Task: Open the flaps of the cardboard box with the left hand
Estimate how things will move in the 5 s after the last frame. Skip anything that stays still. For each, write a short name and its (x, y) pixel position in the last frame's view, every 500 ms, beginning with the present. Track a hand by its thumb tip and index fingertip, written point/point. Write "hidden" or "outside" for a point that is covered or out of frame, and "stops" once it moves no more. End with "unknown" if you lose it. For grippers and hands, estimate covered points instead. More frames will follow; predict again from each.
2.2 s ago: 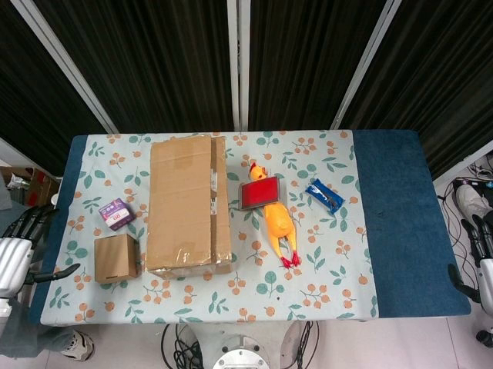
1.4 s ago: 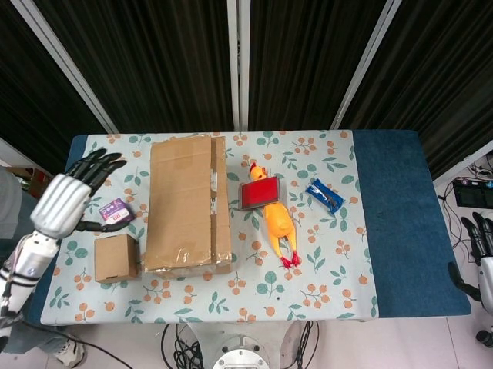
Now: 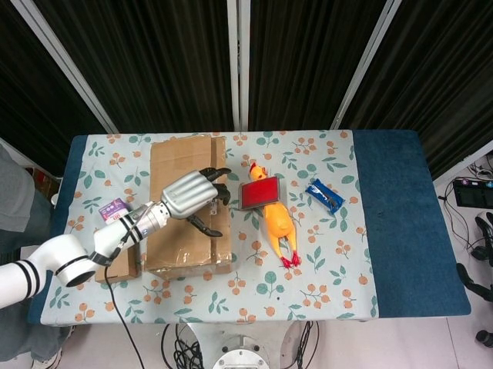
large cardboard box: (189, 206) (186, 205) (186, 206) (180, 207) (173, 209) (173, 209) (173, 209) (174, 209) (174, 206) (183, 203) (194, 205)
left robot hand: (222, 234)/(226, 204) (215, 229)/(206, 203) (188, 215)/(172, 190) (139, 206)/(124, 180) (101, 214)/(94, 180) (127, 235)/(127, 186) (151, 238)/(157, 184) (167, 240)/(175, 186) (180, 229)/(193, 170) (208, 214)/(221, 153) (240, 209)/(249, 150)
right robot hand: (458, 264)/(477, 218) (458, 262)/(477, 216) (453, 259)/(472, 213) (440, 258)/(455, 212) (423, 254)/(434, 208) (434, 246)/(452, 199) (452, 242)/(478, 196) (456, 242)/(483, 197) (459, 243)/(486, 199) (468, 244)/(491, 206) (476, 245)/(491, 214)

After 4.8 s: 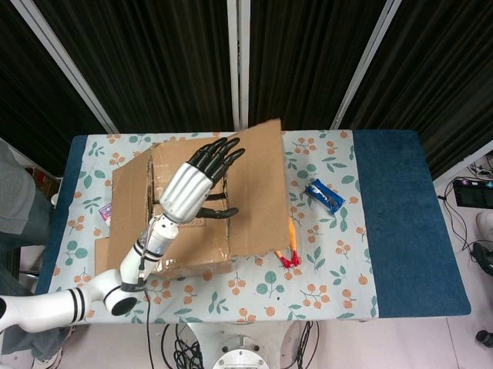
large cardboard box: (196, 203) (190, 209) (190, 209) (190, 209) (190, 211) (192, 217) (193, 226) (195, 236) (194, 230) stops
left robot hand: (238, 210)/(245, 150) (242, 208)/(254, 150) (211, 203)/(209, 169) (199, 204)/(193, 194) (203, 209)/(199, 200) (205, 221)/(210, 208) (197, 254)/(210, 237) (186, 296)/(206, 283) (184, 266)/(201, 249) (166, 221)/(177, 165) (186, 218)/(201, 168)
right robot hand: (475, 244)/(491, 211) (478, 246)/(491, 218) (469, 244)/(491, 210) (467, 244)/(491, 208) (466, 244)/(491, 206) (462, 243)/(489, 202) (455, 243)/(484, 197) (452, 244)/(479, 197) (453, 244)/(479, 199) (451, 244)/(476, 197) (455, 244)/(483, 199)

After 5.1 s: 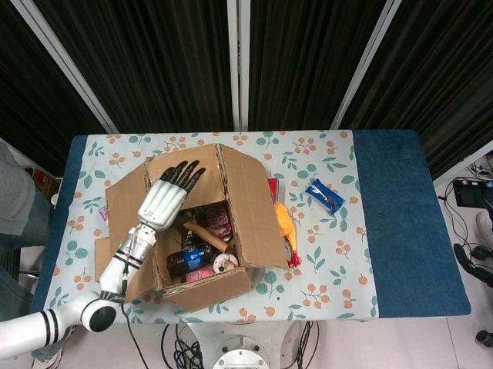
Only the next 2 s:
large cardboard box: (193, 227) (193, 227) (187, 219) (185, 213) (185, 212)
left robot hand: (190, 218)/(205, 169) (188, 216)/(205, 170) (176, 195)/(190, 144) (168, 150)/(179, 106) (166, 119)/(175, 77)

